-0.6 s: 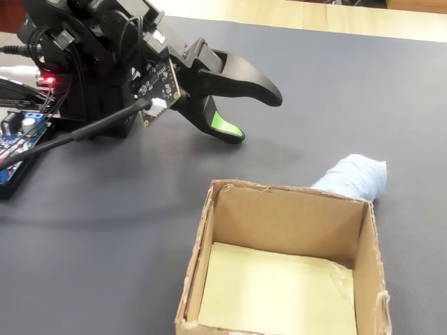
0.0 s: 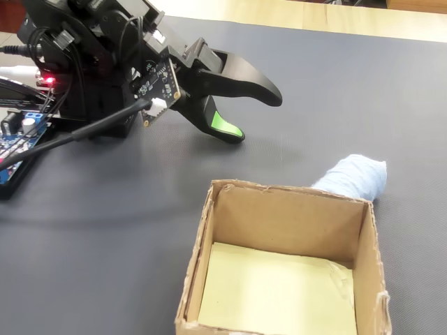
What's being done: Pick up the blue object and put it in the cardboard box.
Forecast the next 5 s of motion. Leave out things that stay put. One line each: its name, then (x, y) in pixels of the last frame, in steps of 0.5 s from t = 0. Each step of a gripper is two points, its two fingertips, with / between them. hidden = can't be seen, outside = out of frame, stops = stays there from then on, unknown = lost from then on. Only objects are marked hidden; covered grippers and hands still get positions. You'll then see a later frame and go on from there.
light blue yarn spool: (348, 185) (348, 185) (348, 185) (348, 185) (348, 185) (348, 185) (348, 185) (348, 185) (348, 185) (350, 187) (358, 185)
gripper: (270, 114)/(243, 134) (270, 114)/(243, 134) (270, 114)/(243, 134) (270, 114)/(243, 134) (270, 114)/(243, 134) (272, 112)/(245, 132) (286, 99)/(262, 119) (334, 89)/(302, 108) (374, 140)/(332, 145) (391, 182)/(346, 179) (377, 184)/(349, 184)

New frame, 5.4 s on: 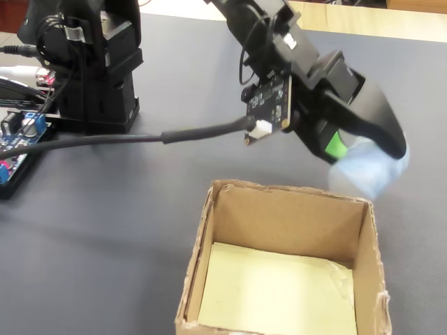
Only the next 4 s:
light blue yarn spool: (369, 165) (369, 112) (311, 178) (275, 278) stops
gripper: (413, 137)/(382, 149) (425, 80)/(395, 106) (361, 159)/(339, 174) (346, 182)/(317, 196) (370, 80)/(336, 113) (329, 64)/(302, 95) (280, 104)/(254, 126) (272, 112)/(245, 132) (272, 112)/(244, 132)

